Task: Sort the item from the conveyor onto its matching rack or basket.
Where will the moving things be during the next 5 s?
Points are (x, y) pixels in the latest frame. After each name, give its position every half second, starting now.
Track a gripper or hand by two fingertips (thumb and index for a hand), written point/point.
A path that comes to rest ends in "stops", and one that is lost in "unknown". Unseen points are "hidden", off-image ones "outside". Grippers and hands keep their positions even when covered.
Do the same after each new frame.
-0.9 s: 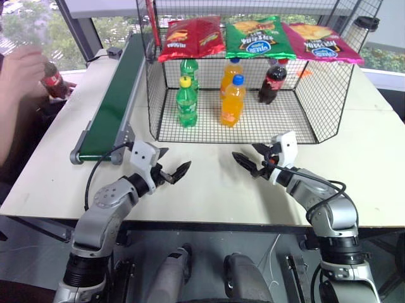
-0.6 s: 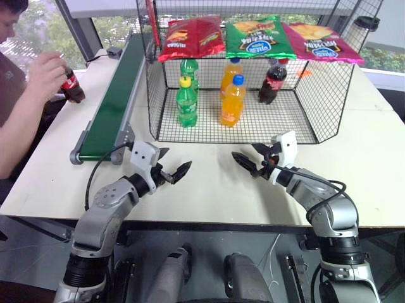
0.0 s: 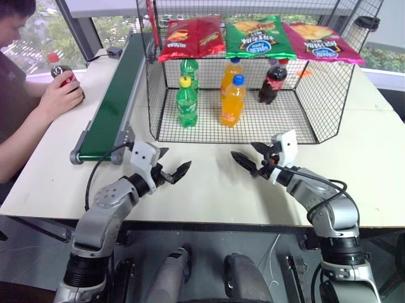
cola bottle with red cap: (66, 80) (88, 62) (110, 45) (128, 33) (123, 44) (116, 58) (105, 78) (100, 97) (85, 126) (113, 112) (171, 123)
left gripper: (169, 148)/(192, 161) (170, 148)/(192, 161) (170, 148)/(193, 162) (171, 148)/(193, 162) (170, 149)/(193, 163) (169, 147)/(192, 161) (116, 128)/(145, 136) (80, 130)/(112, 132) (81, 134)/(118, 134) (114, 119)/(144, 125) (176, 131)/(195, 142)
right gripper: (230, 151)/(251, 143) (230, 152)/(250, 144) (229, 152)/(249, 144) (229, 153)/(248, 144) (228, 153)/(248, 143) (225, 155)/(244, 144) (215, 159)/(231, 140) (203, 175)/(213, 146) (204, 172)/(216, 145) (208, 159)/(221, 133) (210, 140)/(226, 115)
hand on the left: (61, 78)/(73, 73) (82, 60)/(96, 56) (103, 43)/(120, 40) (120, 32)/(139, 29) outside outside outside outside outside outside outside

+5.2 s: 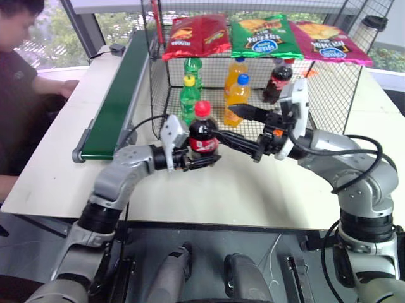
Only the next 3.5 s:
cola bottle with red cap: (203, 135) (222, 140) (232, 143) (253, 129) (282, 107) (279, 108) stops
left gripper: (208, 143)/(221, 157) (226, 145)/(240, 161) (237, 146)/(251, 162) (216, 135)/(228, 163) (198, 116)/(220, 135) stops
right gripper: (209, 131)/(228, 107) (211, 127)/(224, 107) (215, 122)/(222, 110) (241, 104)/(252, 97) (281, 78)/(294, 76) (275, 78)/(292, 76) (268, 78)/(291, 74) (266, 76)/(293, 71)

